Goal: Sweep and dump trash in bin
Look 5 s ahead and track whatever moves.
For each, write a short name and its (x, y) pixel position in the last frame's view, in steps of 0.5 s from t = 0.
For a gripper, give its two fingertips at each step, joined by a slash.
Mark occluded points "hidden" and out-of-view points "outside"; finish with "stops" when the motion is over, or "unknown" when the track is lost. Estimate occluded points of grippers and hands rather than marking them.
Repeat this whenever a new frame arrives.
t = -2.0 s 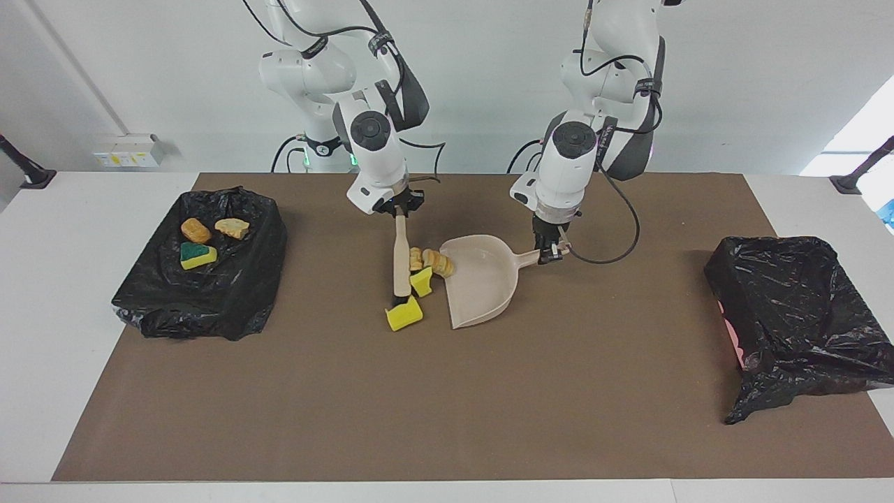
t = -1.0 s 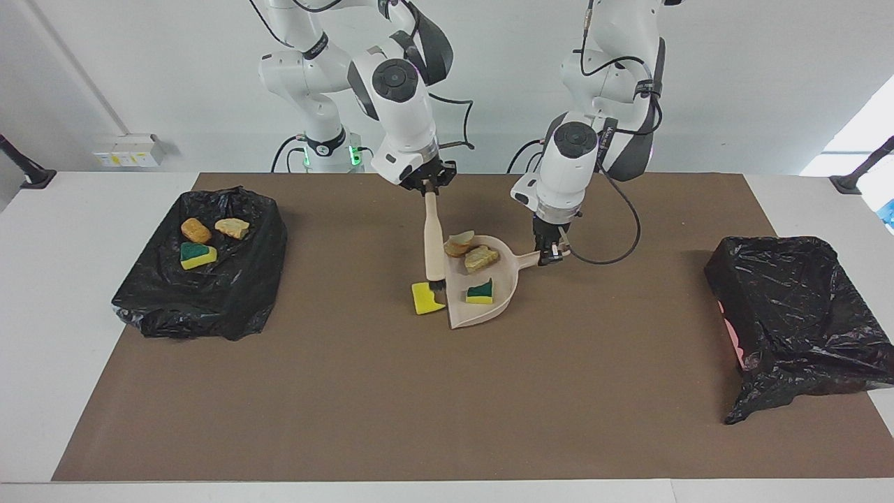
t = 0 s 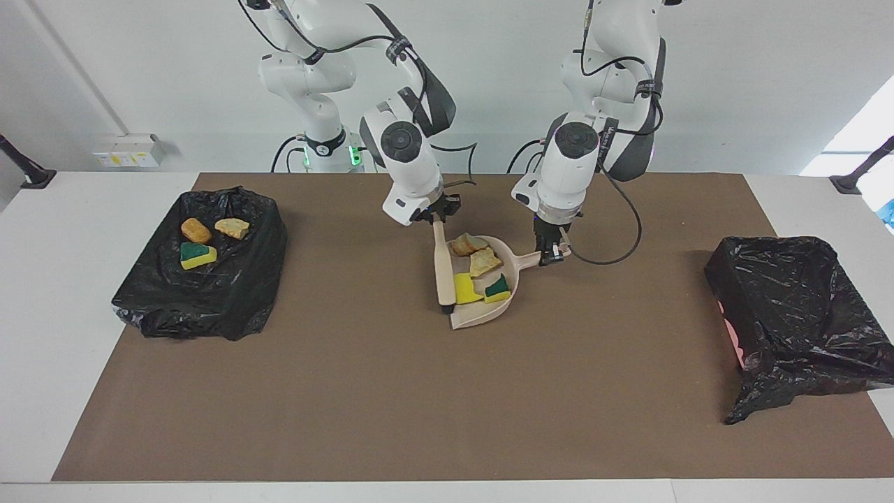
beige hand brush: (443, 265) (455, 256) (444, 240) (426, 215) (424, 210) (422, 211) (422, 211) (426, 211) (448, 217) (456, 224) (453, 226)
beige dustpan: (482, 278) (482, 278) (483, 279) (486, 281) (505, 290) (546, 293) (608, 283) (679, 260) (777, 264) (840, 269) (866, 266)
yellow sponge piece: (467, 288) (477, 289) (469, 292) (471, 293) (491, 303) (531, 306) (592, 297) (663, 273) (760, 277) (800, 289) (811, 301)
yellow and green sponge piece: (497, 289) (501, 287) (501, 289) (504, 291) (525, 298) (567, 301) (629, 292) (700, 270) (799, 270) (859, 274) (839, 284)
small bread piece: (467, 246) (473, 245) (471, 246) (471, 247) (489, 256) (525, 256) (582, 244) (649, 219) (734, 227) (756, 264) (753, 282)
croissant piece: (483, 261) (487, 262) (487, 264) (489, 265) (509, 274) (547, 276) (607, 266) (676, 242) (767, 244) (800, 246) (784, 256)
robot's left gripper: (540, 255)/(543, 265) (541, 255)/(544, 265) (541, 255)/(545, 266) (543, 256)/(547, 266) (563, 264)/(568, 274) (609, 264)/(615, 275) (684, 252)/(691, 264) (752, 230)/(761, 242) (857, 216)/(869, 227) outside outside
robot's right gripper: (433, 223)/(443, 221) (449, 215)/(459, 214) (435, 198)/(446, 197) (419, 174)/(430, 173) (420, 166)/(431, 166) (419, 168)/(429, 168) (418, 169)/(428, 169) (421, 170)/(432, 169) (446, 176)/(455, 176) (456, 190)/(465, 190) (446, 188)/(455, 189)

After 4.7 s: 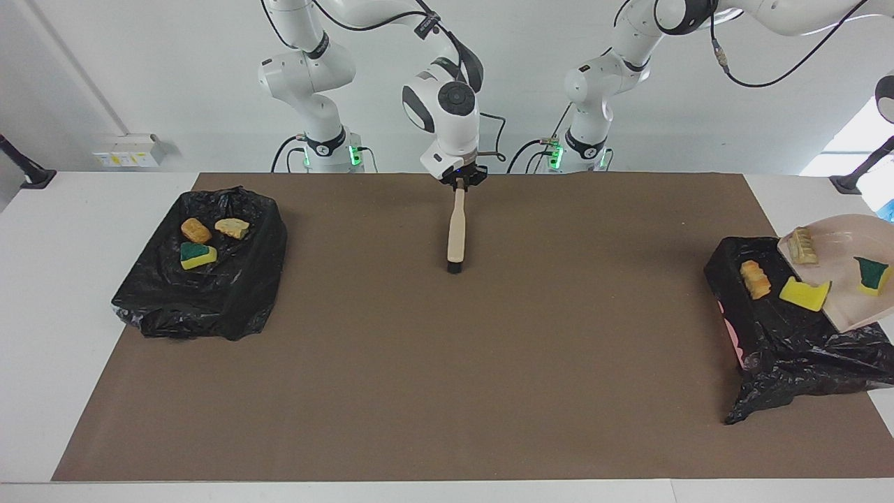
beige dustpan: (855, 270) (871, 264) (884, 253) (876, 239) (824, 247) (740, 282) (649, 323) (562, 347) (487, 348) (467, 342) (467, 342)
yellow sponge piece: (805, 293) (814, 304) (820, 310) stops
yellow and green sponge piece: (872, 275) (824, 288) (796, 295) (796, 295) (796, 295) hidden (796, 295) stops
croissant piece: (802, 246) (776, 260) (761, 268) (761, 268) (761, 268) hidden (761, 268) stops
robot's left gripper: outside outside outside outside outside (808, 222)/(822, 233) (699, 257)/(713, 266) (580, 279)/(594, 285) (489, 284)/(502, 286) (460, 287)/(482, 288) (490, 286)/(530, 285)
robot's right gripper: (456, 190)/(465, 190) (446, 188)/(455, 190) (449, 187)/(458, 188) (442, 188)/(458, 190) (437, 188)/(471, 191) (394, 204)/(432, 206) (345, 212)/(388, 215) (300, 172)/(347, 179) (191, 133)/(237, 143) (183, 145)/(225, 156) (192, 151)/(236, 162)

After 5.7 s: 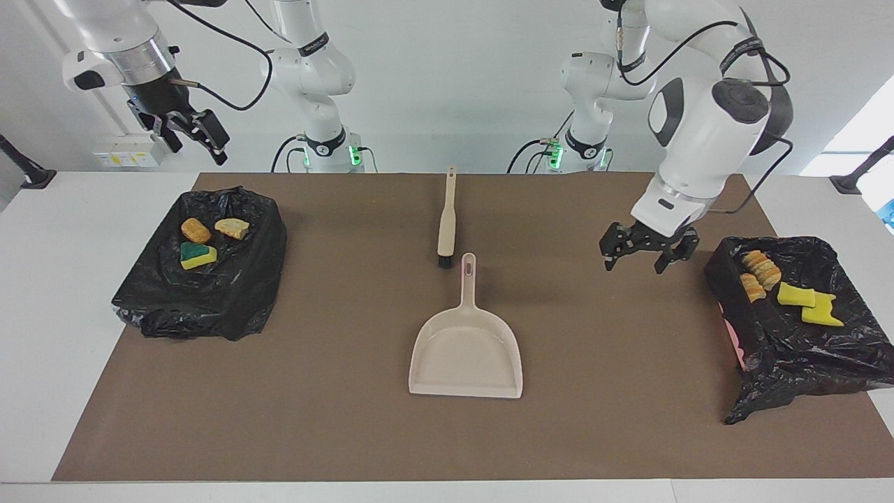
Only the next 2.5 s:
robot's left gripper: (613, 266)/(659, 269) (688, 228)/(735, 232) (697, 193)/(745, 198) (693, 174)/(741, 178) (700, 169)/(750, 173) (701, 167)/(750, 171)
robot's right gripper: (180, 150)/(222, 161) (207, 154)/(252, 163) (212, 154)/(259, 162) (213, 155)/(259, 163) (212, 155)/(258, 163) (216, 142)/(261, 149)

